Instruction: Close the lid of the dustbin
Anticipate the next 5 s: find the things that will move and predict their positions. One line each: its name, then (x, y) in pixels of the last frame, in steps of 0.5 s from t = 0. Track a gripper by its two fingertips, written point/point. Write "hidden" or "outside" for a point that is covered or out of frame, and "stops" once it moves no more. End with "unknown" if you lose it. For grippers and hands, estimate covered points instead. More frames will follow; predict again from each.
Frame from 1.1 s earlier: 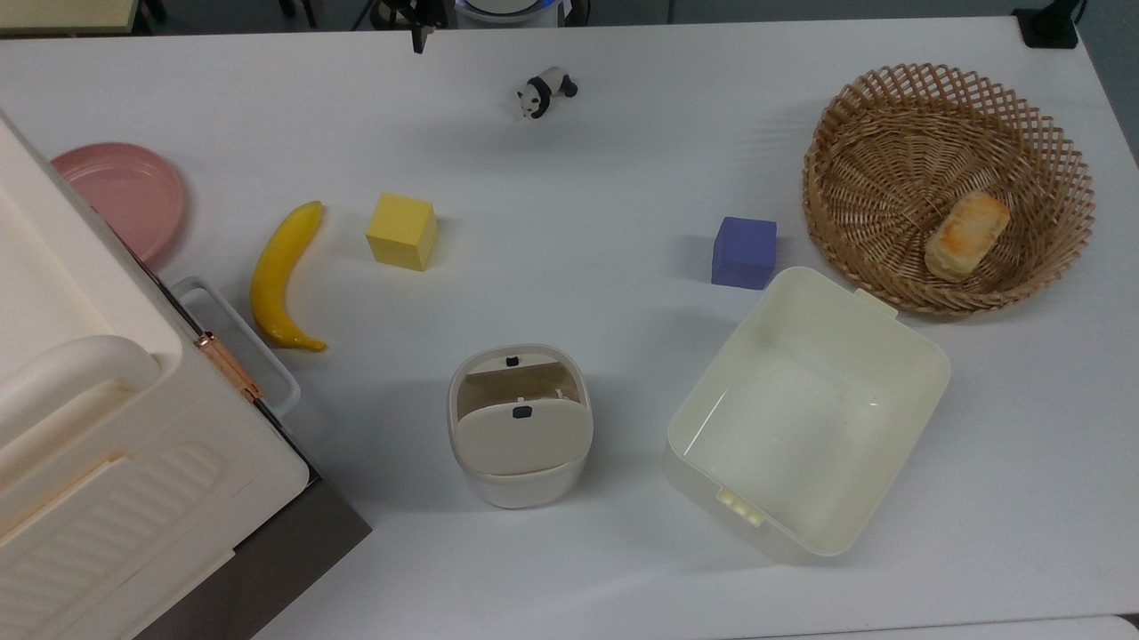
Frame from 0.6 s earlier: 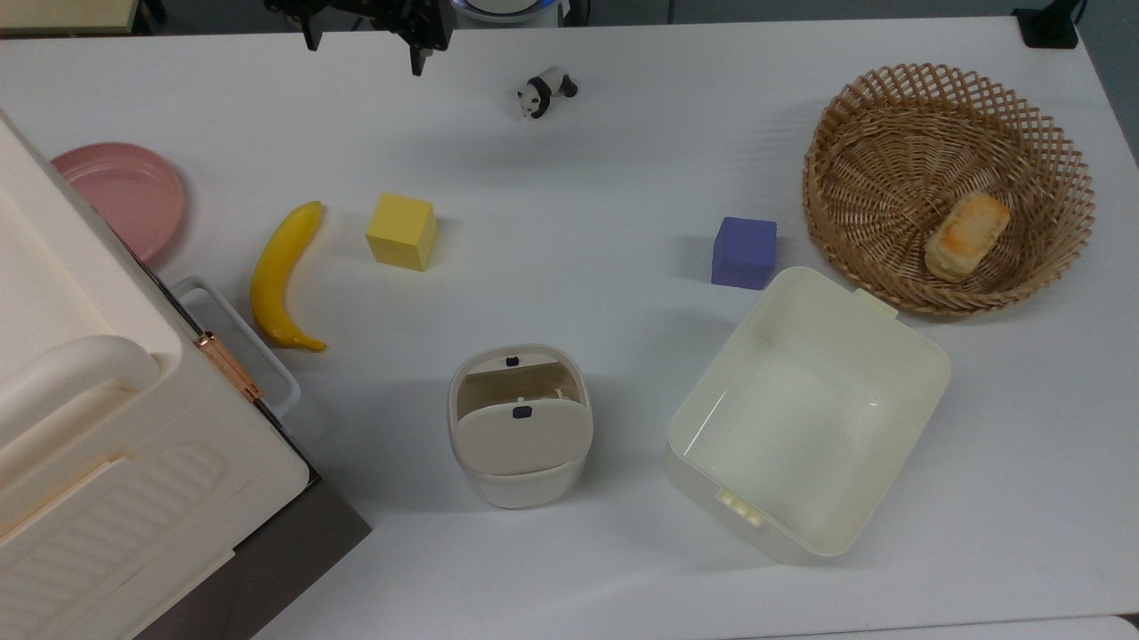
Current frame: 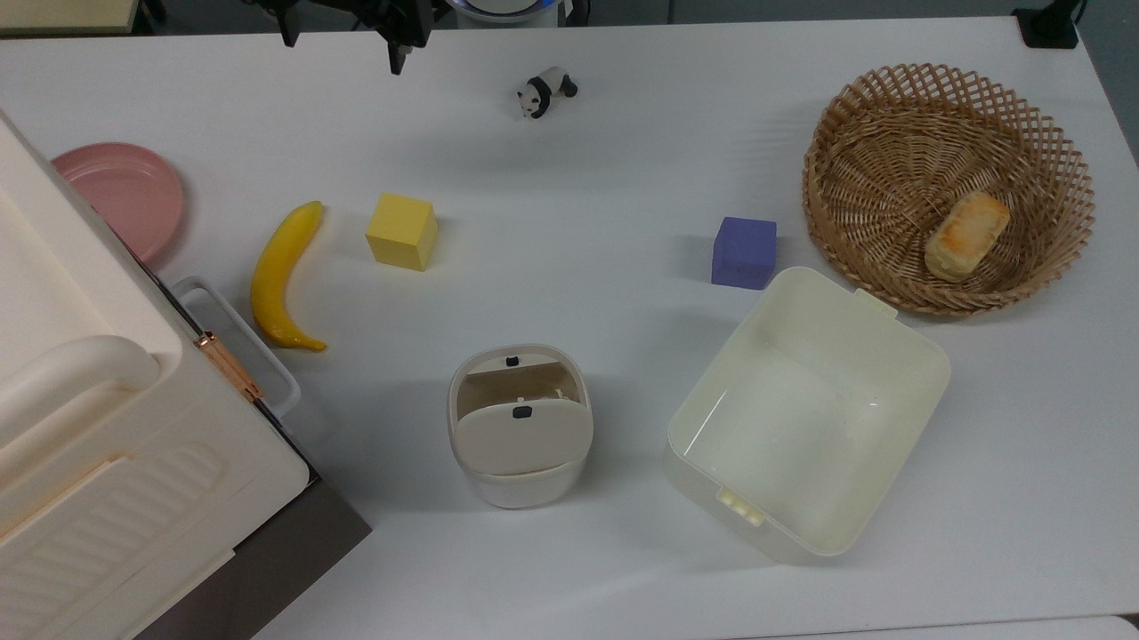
beige dustbin lid: (523, 437) (523, 437) (523, 437) (523, 437) (523, 437) (523, 437) (523, 433) (520, 413) stops
gripper: (302, 48)/(396, 73) (342, 65)/(437, 82) (394, 70)/(490, 81) (399, 76)/(473, 85) (435, 192)/(447, 193) (511, 369)/(526, 369) (517, 420)/(531, 420) (510, 408)/(522, 408) (514, 393)/(526, 393) (498, 388)/(521, 389) (411, 208)/(471, 209)

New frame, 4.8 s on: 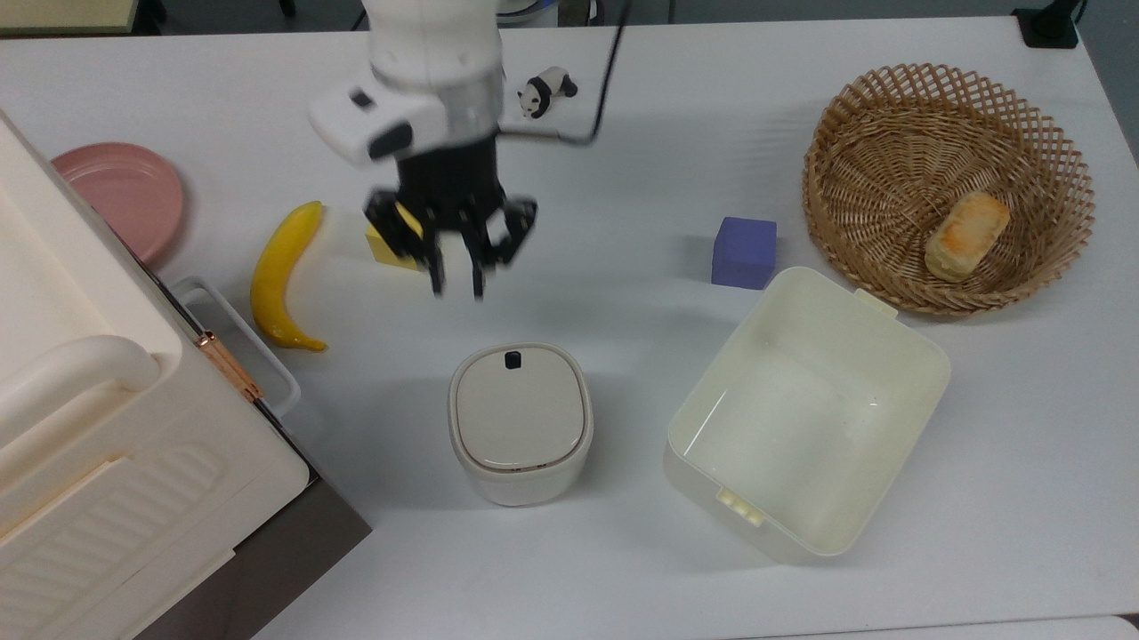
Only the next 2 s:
gripper: (441, 285)/(478, 288) (363, 81)/(460, 73) (332, 47)/(429, 39) (336, 66)/(431, 57) unknown

